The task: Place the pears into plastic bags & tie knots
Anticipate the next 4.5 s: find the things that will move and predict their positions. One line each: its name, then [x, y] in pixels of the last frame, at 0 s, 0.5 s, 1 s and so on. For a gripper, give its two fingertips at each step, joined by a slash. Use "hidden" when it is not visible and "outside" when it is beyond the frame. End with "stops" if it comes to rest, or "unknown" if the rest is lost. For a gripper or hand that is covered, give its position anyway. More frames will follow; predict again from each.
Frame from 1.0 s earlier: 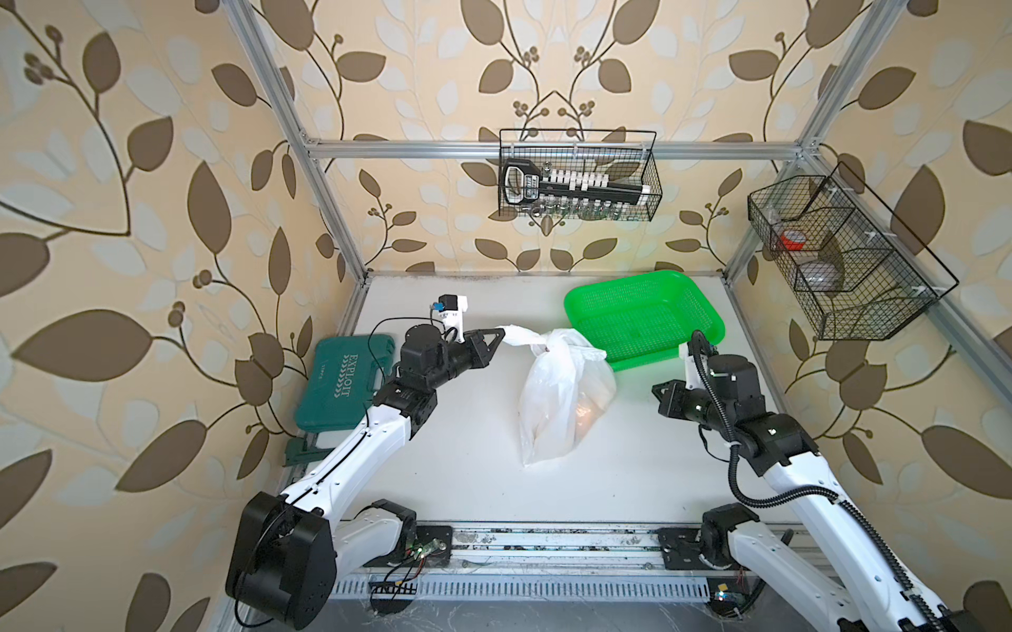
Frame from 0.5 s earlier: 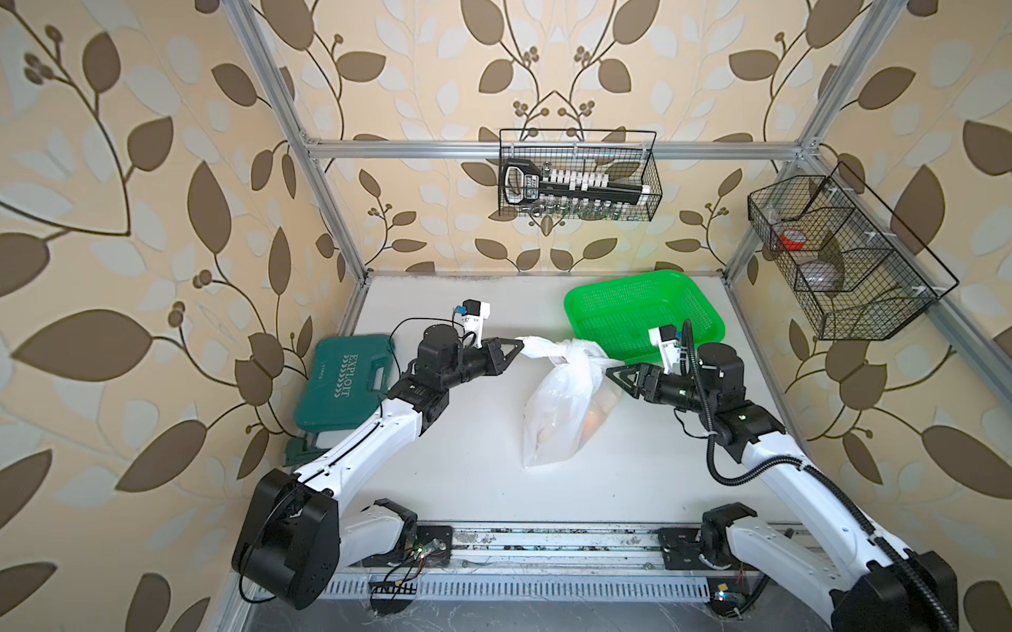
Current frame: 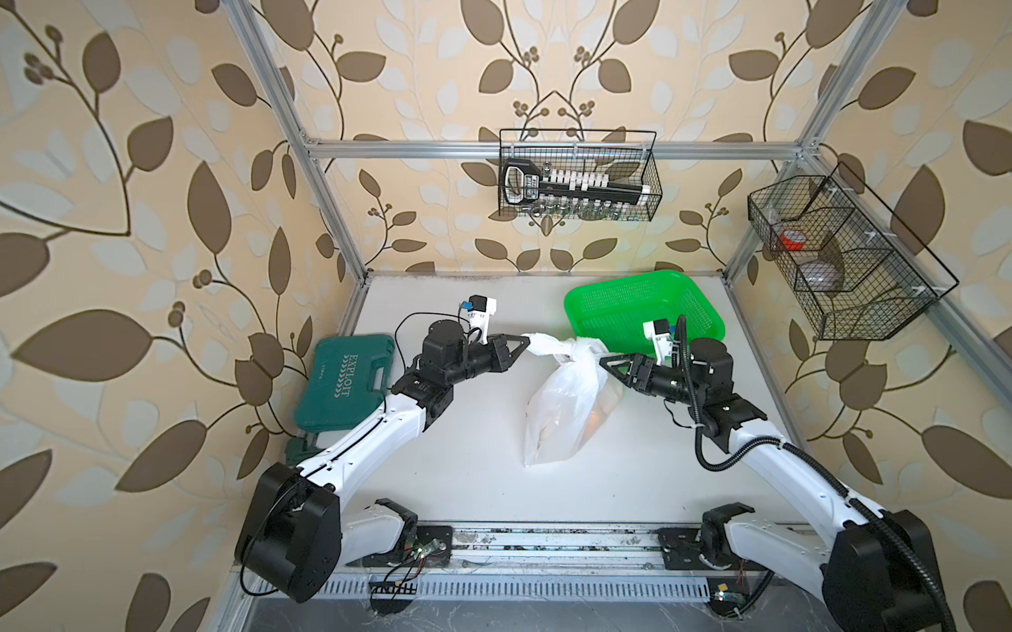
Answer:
robot's left gripper: [528, 341]/[528, 341] [529, 341]/[529, 341] [526, 339]/[541, 338] [552, 346]/[561, 346] [521, 334]/[521, 334] [506, 374]/[506, 374] [450, 347]/[481, 333] [378, 350]/[421, 340] [404, 383]/[442, 380] [414, 368]/[450, 366]
robot's right gripper: [601, 361]/[611, 367] [607, 350]/[613, 356] [610, 351]/[610, 351] [610, 351]/[610, 351] [647, 364]/[647, 365] [650, 396]/[650, 396] [667, 362]/[684, 390] [734, 346]/[770, 377] [685, 370]/[727, 383] [659, 360]/[698, 363]

